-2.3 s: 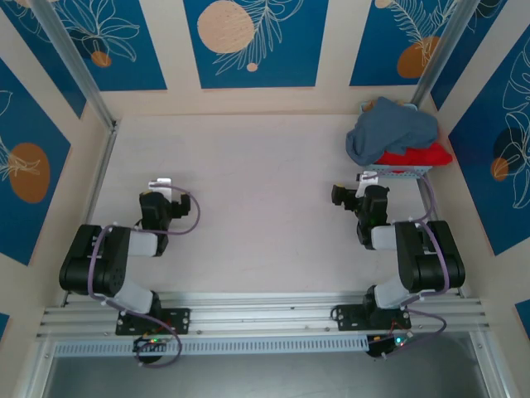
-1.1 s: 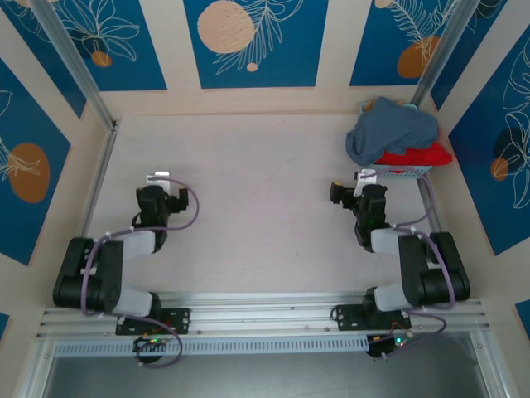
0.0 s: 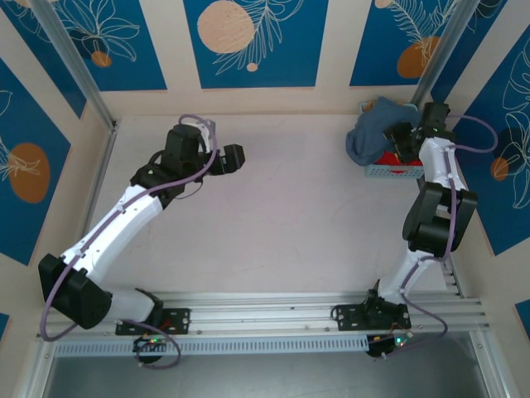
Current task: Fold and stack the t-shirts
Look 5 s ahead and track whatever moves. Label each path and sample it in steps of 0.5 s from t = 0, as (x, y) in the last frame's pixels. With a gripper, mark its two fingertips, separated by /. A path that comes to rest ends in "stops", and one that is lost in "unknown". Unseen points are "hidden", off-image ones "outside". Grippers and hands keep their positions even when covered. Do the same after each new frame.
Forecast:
blue t-shirt: (387, 132) (381, 129) (320, 112) (306, 149) (291, 187) (277, 201) (263, 201) (253, 201) (248, 200) (242, 200) (241, 200)
robot's left gripper: (214, 157)/(240, 153) (215, 162)/(234, 159) (193, 157)/(213, 153) (176, 165)/(199, 157) (196, 224)/(218, 209) (229, 228)/(247, 214) (240, 213)/(240, 213) (187, 204)/(187, 204) (183, 206)/(183, 206) (177, 203)/(177, 203) (175, 203)/(175, 203)
robot's right gripper: (386, 136)/(395, 151) (384, 126)/(384, 126) (342, 31)/(342, 31) (274, 110)/(274, 111) (311, 204)/(312, 204) (329, 213)/(329, 213) (329, 202)/(333, 205) (316, 209)/(327, 218) (293, 218)/(302, 226) (285, 199)/(290, 204) (303, 200)/(308, 204)

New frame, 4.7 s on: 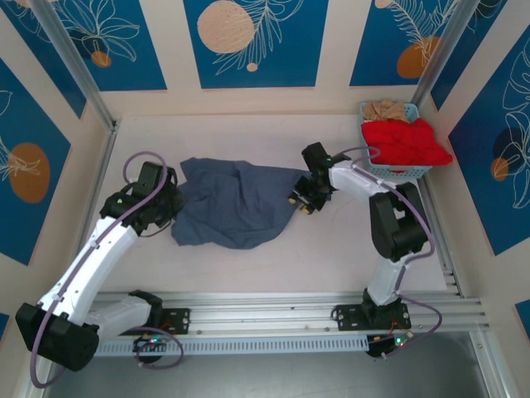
blue t-shirt: (240, 200) (243, 199) (250, 197) (249, 200) (246, 199) (243, 198) (242, 198) (245, 202) (248, 205) (250, 208) (251, 200)
robot's left gripper: (175, 203)/(175, 203) (175, 203)/(175, 203) (164, 190)/(164, 189) (137, 176)/(137, 176) (139, 175)/(139, 175) (146, 188)/(146, 188) (149, 189)/(149, 189) (150, 187)/(150, 187) (150, 191)/(150, 191) (148, 194)/(148, 194) (155, 184)/(155, 184)
robot's right gripper: (293, 202)/(302, 209) (302, 198)/(302, 198) (311, 169)/(311, 170) (320, 169)/(320, 169) (292, 172)/(304, 179) (286, 234)/(296, 239) (293, 226)/(293, 226) (314, 227)/(314, 227) (288, 231)/(302, 236) (313, 249)/(324, 256) (307, 220)/(307, 220)

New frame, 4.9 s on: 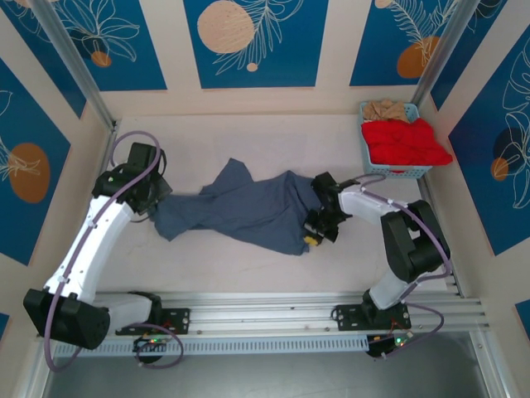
blue t-shirt: (250, 208) (253, 167) (239, 155) (232, 143) (234, 141) (234, 148) (228, 185) (234, 199) (241, 204) stops
robot's left gripper: (153, 194)/(153, 194) (135, 114)/(135, 114) (82, 92)/(82, 92) (111, 76)/(111, 76) (93, 14)/(93, 14) (148, 175)/(148, 175) (178, 236)/(178, 236) (179, 243)/(179, 243) (186, 257)/(186, 256) (177, 256)/(177, 255) (167, 243)/(167, 243)
robot's right gripper: (309, 241)/(309, 242) (336, 118)/(336, 118) (372, 98)/(372, 98) (354, 79)/(354, 79) (364, 24)/(364, 24) (334, 132)/(334, 132) (323, 195)/(323, 195) (343, 206)/(343, 206) (350, 229)/(350, 229) (351, 225)/(363, 233) (318, 223)/(327, 228)

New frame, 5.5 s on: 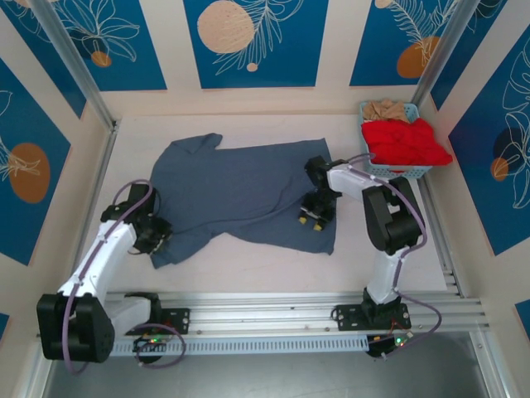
robot's left gripper: (161, 246)/(166, 239) (170, 191)/(180, 178) (161, 195)/(167, 186) (184, 169)/(188, 163) (189, 151)/(193, 143) (191, 149)/(192, 146) (190, 138)/(190, 138) (183, 134)/(187, 117) (149, 174)/(156, 162) (154, 225)/(163, 215) (158, 220)/(165, 214)
robot's right gripper: (305, 223)/(314, 227) (315, 218)/(324, 223) (311, 217)/(320, 221) (313, 225)/(321, 228) (311, 224)/(319, 227) (311, 224)/(319, 227) (311, 224)/(319, 228) (304, 224)/(312, 227) (322, 216)/(331, 220) (311, 228)/(320, 232) (312, 233)/(321, 237)

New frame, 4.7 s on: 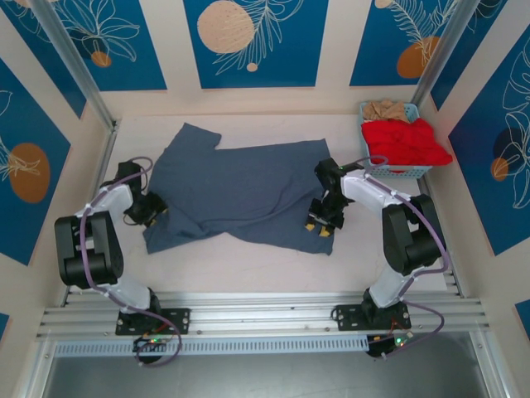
blue t-shirt: (238, 192) (238, 192) (238, 192) (237, 193) (235, 196) (234, 197) (236, 201) (240, 206) (241, 203) (240, 195) (240, 191)
robot's left gripper: (156, 220)/(163, 213) (161, 221)/(167, 215) (160, 217)/(160, 217) (153, 242)/(153, 242) (156, 270)/(156, 270) (158, 277)/(158, 277) (161, 280)/(161, 280) (166, 287)/(166, 287) (162, 240)/(162, 240) (160, 218)/(160, 218) (158, 199)/(158, 199)
robot's right gripper: (311, 230)/(320, 234) (313, 235)/(322, 239) (315, 235)/(324, 239) (326, 245)/(334, 251) (327, 252)/(333, 258) (325, 251)/(330, 256) (339, 249)/(339, 249) (359, 251)/(359, 251) (358, 238)/(358, 238) (356, 222)/(356, 222) (351, 206)/(351, 206)

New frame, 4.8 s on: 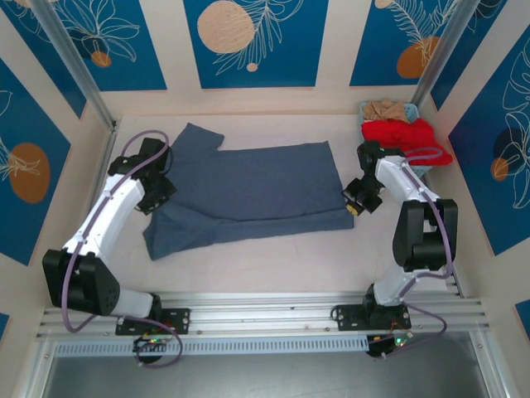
robot's left gripper: (158, 202)/(158, 202) (159, 191)/(159, 191) (159, 188)/(159, 188) (157, 186)/(157, 186) (146, 184)/(167, 177) (157, 237)/(166, 230) (153, 236)/(157, 233) (151, 230)/(155, 228) (165, 240)/(169, 237) (156, 236)/(159, 234) (181, 225)/(189, 217)
robot's right gripper: (353, 212)/(354, 212) (348, 201)/(348, 201) (344, 197)/(344, 197) (343, 195)/(343, 195) (336, 185)/(342, 189) (339, 212)/(344, 216) (337, 217)/(340, 219) (344, 223)/(346, 224) (336, 220)/(338, 221) (338, 234)/(340, 234) (306, 208)/(316, 213)

